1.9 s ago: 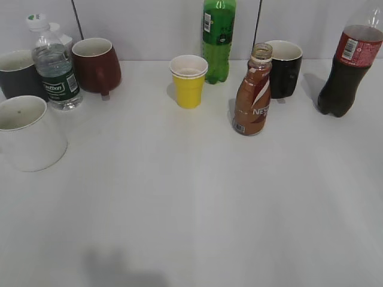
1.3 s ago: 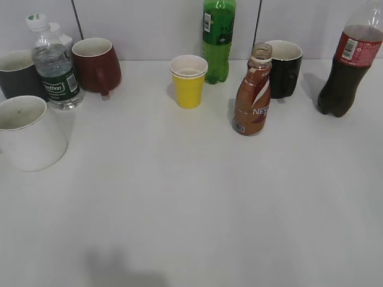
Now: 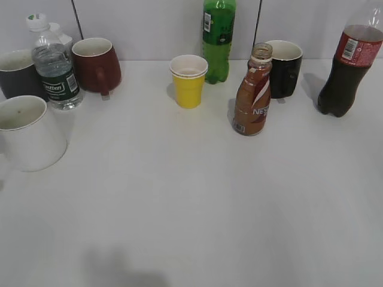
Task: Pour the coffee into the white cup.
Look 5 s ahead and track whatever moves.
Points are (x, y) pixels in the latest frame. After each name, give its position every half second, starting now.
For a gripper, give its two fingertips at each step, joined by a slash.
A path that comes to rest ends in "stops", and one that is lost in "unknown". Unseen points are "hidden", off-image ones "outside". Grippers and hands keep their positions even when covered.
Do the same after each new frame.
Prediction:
white mug: (29, 133) (29, 133) (29, 133) (29, 133) (29, 133) (29, 133) (30, 133) (33, 127) (45, 122) (76, 111) (107, 127)
robot's left gripper: outside outside outside outside outside outside outside (0, 112)/(6, 113) (16, 110)/(18, 111) (60, 81)/(62, 81) (114, 104)/(115, 105)

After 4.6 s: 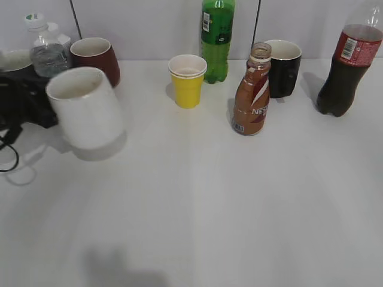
white mug: (84, 108) (113, 132) (114, 133) (114, 133) (114, 133) (114, 133) (114, 133) (114, 133) (122, 132) (153, 126) (191, 120)
brown Nescafe coffee bottle: (253, 94) (253, 94) (253, 94) (253, 94) (253, 94) (253, 94) (252, 93) (251, 91) (252, 81) (258, 50) (267, 28)
robot's left gripper: (78, 84)/(79, 85) (114, 104)/(115, 105) (114, 104)/(115, 105) (114, 104)/(115, 105) (114, 104)/(115, 105) (114, 105)/(115, 106) (114, 104)/(115, 105) (114, 104)/(115, 105) (117, 103)/(118, 105) (157, 91)/(158, 93) (196, 82)/(197, 84)
robot's right gripper: outside outside outside outside (324, 98)/(361, 85) (250, 125)/(279, 115) (232, 115)/(258, 105) (226, 108)/(247, 100) (226, 106)/(247, 98) (231, 71)/(252, 51) (244, 49)/(264, 17)

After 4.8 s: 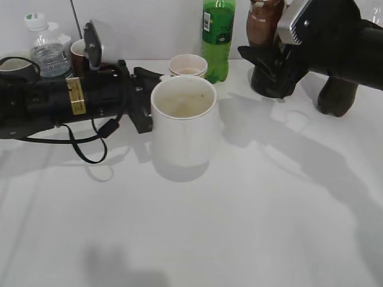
white mug: (184, 120) (207, 119) (214, 120) (214, 120) (214, 126) (214, 131) stops
brown Nescafe coffee bottle: (266, 26) (268, 31) (269, 38) (266, 41) (265, 42) (264, 43) (264, 43) (263, 44) (263, 45) (265, 41) (265, 32)
robot's left gripper: (185, 84)/(186, 85) (209, 80)/(210, 82) (212, 82)/(213, 83) (212, 82)/(213, 84) (215, 89)/(216, 91) (217, 92)/(218, 94) stops
robot's right gripper: (242, 49)/(263, 19) (247, 51)/(262, 14) (251, 52)/(258, 12) (252, 49)/(255, 9) (252, 49)/(254, 10) (252, 49)/(254, 10) (253, 48)/(253, 10) (253, 47)/(253, 9) (254, 47)/(252, 9) (256, 42)/(254, 5) (253, 29)/outside

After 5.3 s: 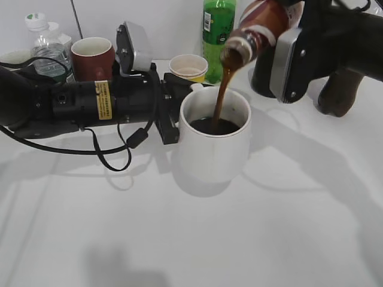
white mug: (214, 133) (207, 118) (172, 105) (119, 106) (87, 105) (69, 111) (68, 114) (71, 115) stops
brown Nescafe coffee bottle: (265, 25) (259, 40) (260, 31) (263, 35) (264, 35) (264, 35) (265, 34) (266, 32) (274, 33) (291, 53) (290, 78)
robot's left gripper: (217, 92)/(218, 94) (213, 77)/(215, 79) (169, 72)/(170, 73) (97, 82)/(99, 82) (59, 89)/(61, 89) (38, 98)/(40, 98) (39, 102)/(41, 102) (37, 108)/(46, 109) (24, 117)/(35, 118) (11, 110)/(24, 111) (8, 77)/(22, 80)
robot's right gripper: (250, 31)/outside (232, 58)/(243, 19) (229, 55)/(252, 36) (231, 56)/(254, 39) (231, 56)/(254, 39) (231, 56)/(254, 39) (232, 55)/(255, 38) (232, 53)/(256, 37) (242, 52)/(267, 40) (260, 76)/(287, 66) (257, 102)/(281, 97)

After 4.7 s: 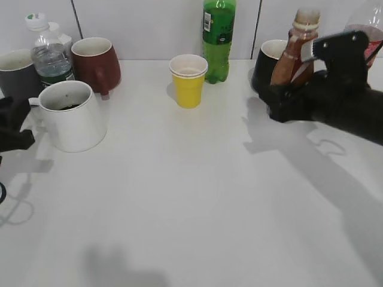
brown Nescafe coffee bottle: (293, 67) (288, 84) (284, 97) stops
robot's left gripper: (13, 102)/(26, 103) (7, 69)/(22, 73) (12, 70)/(27, 73) (22, 97)/(35, 99) (18, 121)/(31, 120) outside/(9, 126) outside outside outside stops
robot's right gripper: (262, 90)/(288, 82) (255, 113)/(280, 108) (255, 112)/(283, 106) (267, 122)/(298, 115) (289, 133)/(322, 128) (329, 119)/(369, 119) outside outside outside stops

